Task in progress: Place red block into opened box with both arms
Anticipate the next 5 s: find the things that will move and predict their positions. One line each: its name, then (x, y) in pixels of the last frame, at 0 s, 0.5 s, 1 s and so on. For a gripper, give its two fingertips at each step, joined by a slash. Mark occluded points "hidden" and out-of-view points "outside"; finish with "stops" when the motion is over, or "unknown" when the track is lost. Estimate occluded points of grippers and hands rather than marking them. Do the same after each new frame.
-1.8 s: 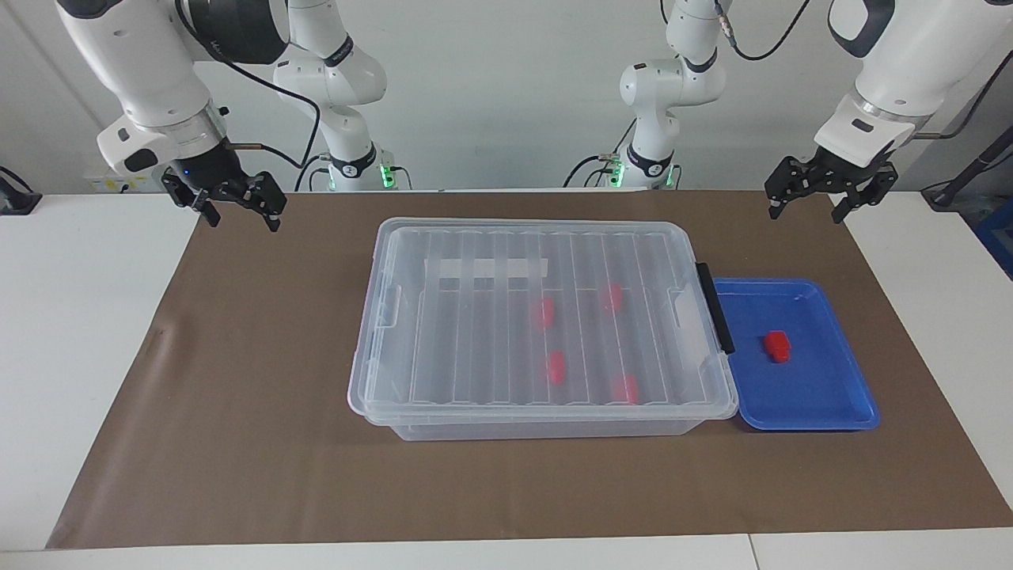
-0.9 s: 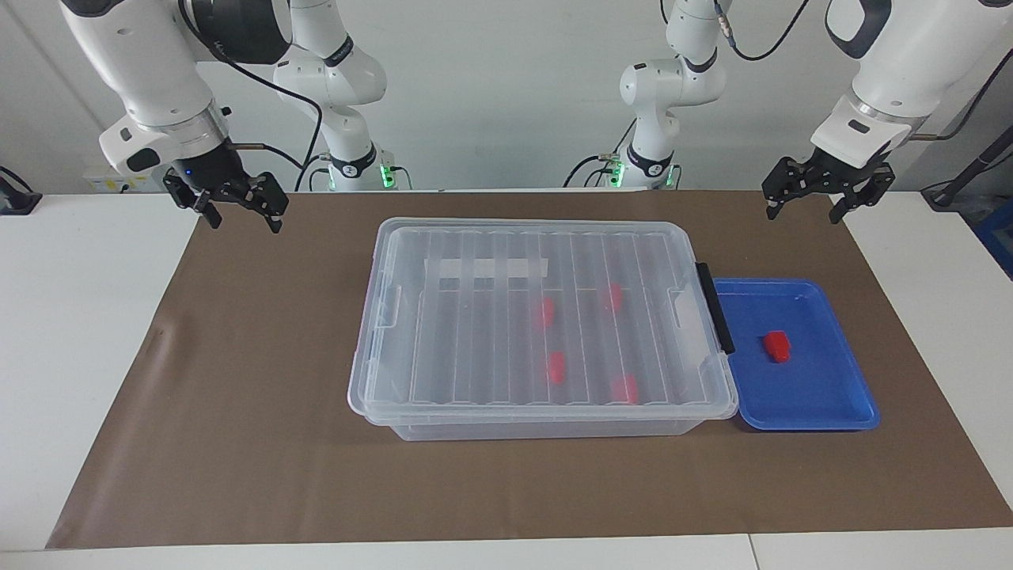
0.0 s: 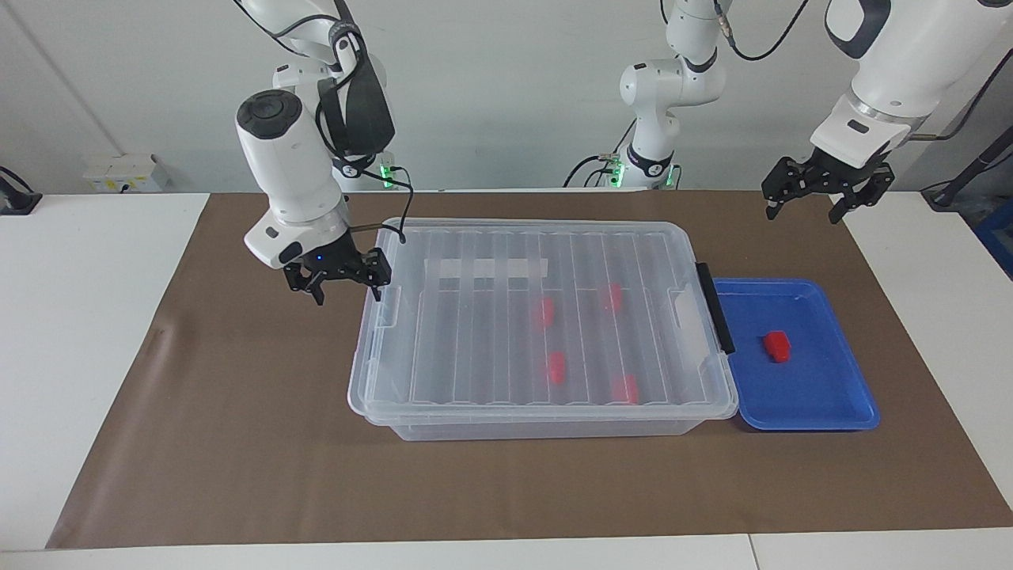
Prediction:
clear plastic lid: (537, 314) (537, 314) (537, 314) (533, 314) (514, 314) (486, 313) (463, 312) (447, 312) (434, 312) (427, 312) (423, 312)
robot's left gripper: (774, 214)/(832, 218) (769, 213)/(827, 218) (770, 217)/(826, 215) (770, 221)/(825, 218) (792, 248)/(844, 242) (792, 322)/(838, 315) (769, 335)/(810, 328) (762, 346)/(801, 339) (761, 347)/(794, 342) (768, 348)/(782, 346) (797, 319)/(813, 316)
robot's right gripper: (325, 301)/(378, 298) (333, 313)/(384, 310) (332, 313)/(383, 311) (318, 315)/(370, 313) (292, 315)/(346, 316) (267, 311)/(322, 314) (247, 305)/(303, 310) (226, 302)/(283, 309) (215, 297)/(272, 305) (207, 294)/(265, 302) (199, 291)/(258, 300)

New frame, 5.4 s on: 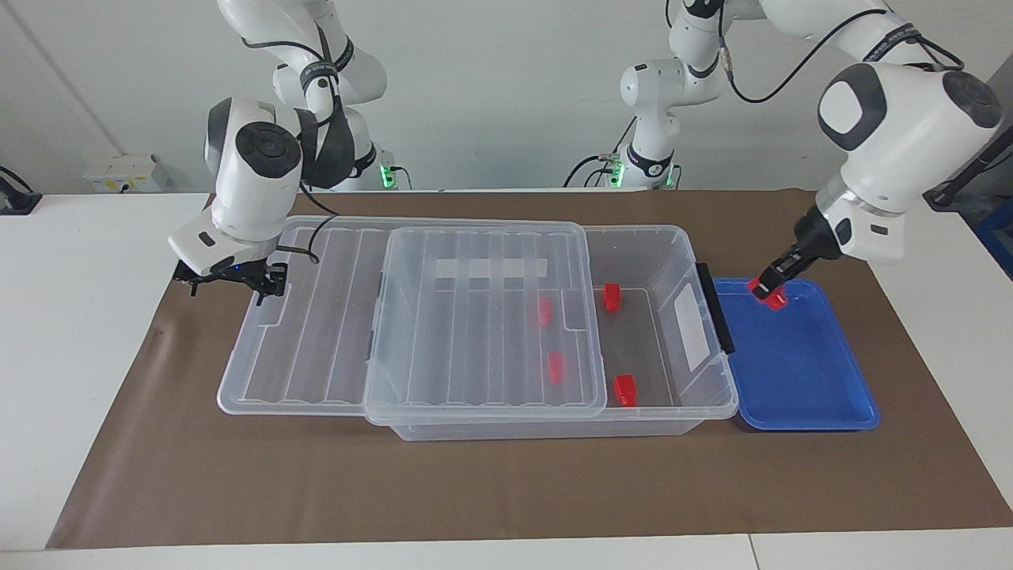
red block: (768, 293) (697, 320) (651, 333) (632, 342) (627, 351) stops
robot's left gripper: (762, 294)/(773, 286) (678, 330)/(684, 319) (637, 341)/(648, 331) (619, 346)/(632, 339) (619, 355)/(632, 350) (612, 359)/(643, 347) (624, 366)/(651, 343) (647, 367)/(655, 333) (666, 336)/(668, 300) (721, 289)/(749, 259) (773, 239)/(822, 229)
robot's right gripper: (194, 285)/(254, 296) (202, 258)/(264, 266) (217, 229)/(274, 233) stops

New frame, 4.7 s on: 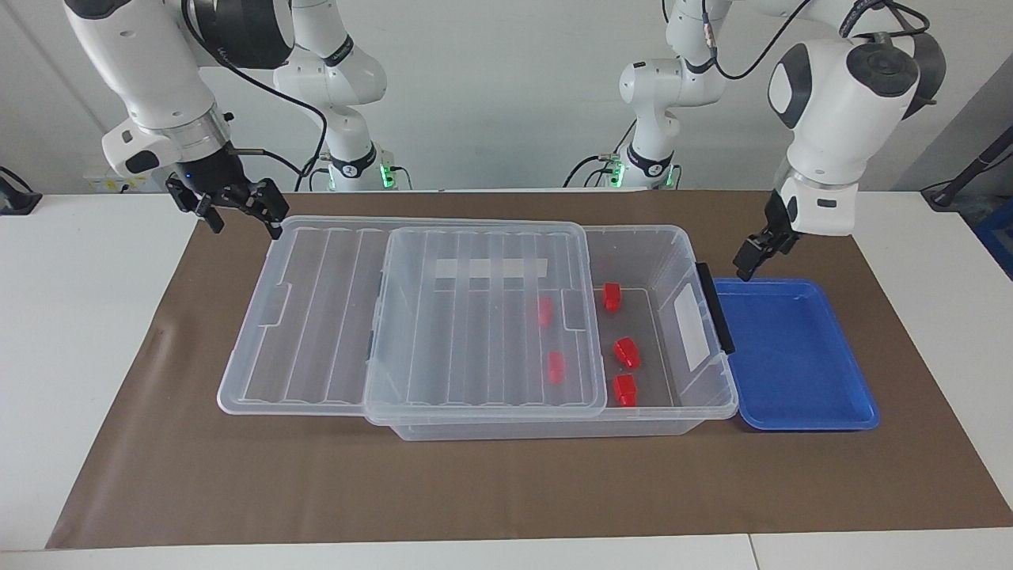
clear plastic lid: (421, 312) (421, 312) (421, 312) (421, 312) (421, 312) (421, 312) (421, 312) (421, 312) (424, 312) (452, 312) (478, 313)
robot's left gripper: (746, 275)/(783, 250) (776, 230)/(828, 222) (770, 229)/(822, 224) (757, 229)/(808, 226) (768, 223)/(819, 220) stops
robot's right gripper: (221, 223)/(275, 230) (221, 223)/(275, 230) (221, 223)/(275, 230) (221, 223)/(275, 230) (221, 223)/(275, 230) (222, 224)/(275, 230) (211, 248)/(222, 249) (211, 300)/(212, 300) (241, 325)/(242, 325) (273, 326)/(274, 326) (309, 327)/(309, 327)

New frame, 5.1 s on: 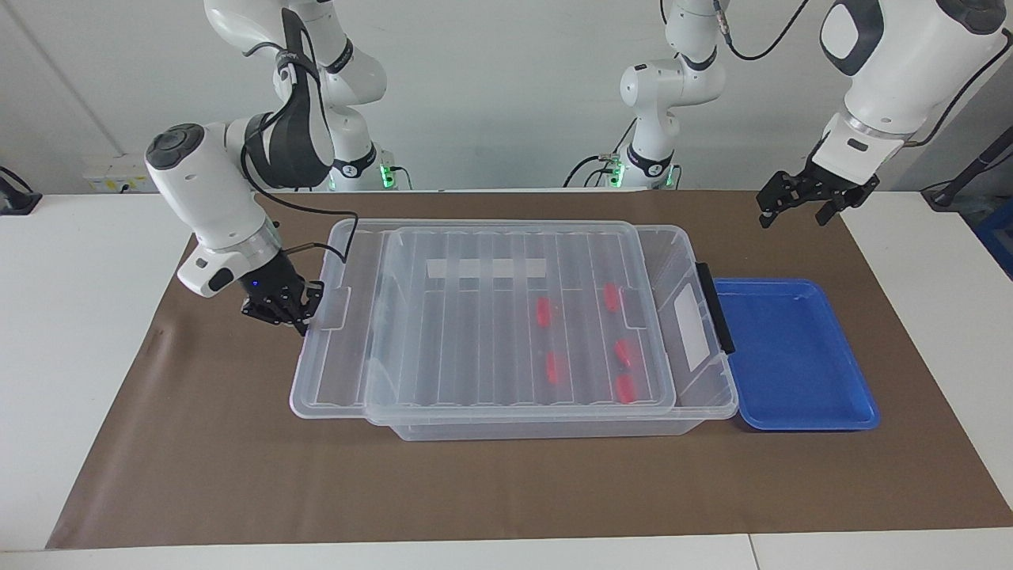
clear plastic lid: (484, 314) (512, 314) (524, 314) (534, 314) stops
robot's right gripper: (319, 326)/(319, 326) (342, 323)/(342, 323) (354, 321)/(354, 321) (355, 321)/(356, 321) (357, 321)/(357, 321) (346, 323)/(346, 323) (264, 295)/(276, 295) (214, 216)/(268, 223) (217, 213)/(272, 220) (220, 214)/(275, 220) (229, 214)/(284, 219)

